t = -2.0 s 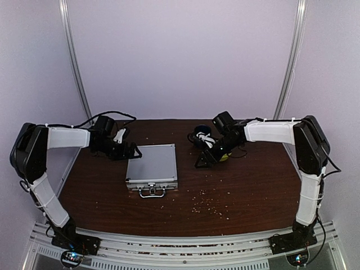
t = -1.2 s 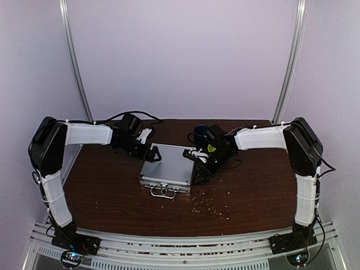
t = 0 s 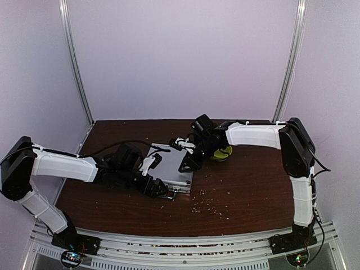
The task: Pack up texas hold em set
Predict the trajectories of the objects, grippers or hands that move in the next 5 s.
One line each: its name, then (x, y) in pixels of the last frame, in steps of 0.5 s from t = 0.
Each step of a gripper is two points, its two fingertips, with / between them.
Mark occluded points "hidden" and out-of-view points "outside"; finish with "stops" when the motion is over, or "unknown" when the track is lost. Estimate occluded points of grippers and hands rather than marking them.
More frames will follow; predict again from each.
robot's left gripper: (154, 185)/(168, 191) (156, 189)/(169, 194) (158, 190)/(173, 195) (159, 193)/(174, 197) (161, 193)/(176, 197) (162, 192)/(176, 196) (164, 165)/(178, 171) (157, 187)/(171, 194) (159, 192)/(174, 198) (161, 193)/(175, 198) (163, 192)/(176, 196)

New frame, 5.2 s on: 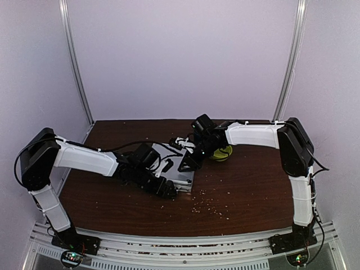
robot's left gripper: (163, 191)/(176, 195) (167, 186)/(180, 190) (167, 186)/(180, 190) (168, 187)/(180, 192) (168, 189)/(179, 195) (161, 191)/(170, 197) (161, 190)/(169, 195) (163, 193)/(164, 193) (165, 191)/(165, 191) (165, 191)/(165, 191) (157, 162)/(161, 165)
robot's right gripper: (179, 172)/(182, 167) (179, 172)/(182, 167) (179, 172)/(182, 167) (179, 172)/(182, 167) (179, 172)/(181, 167) (178, 172)/(181, 167) (178, 172)/(181, 167) (178, 172)/(181, 167) (178, 172)/(181, 167) (178, 172)/(180, 167) (188, 162)/(191, 156)

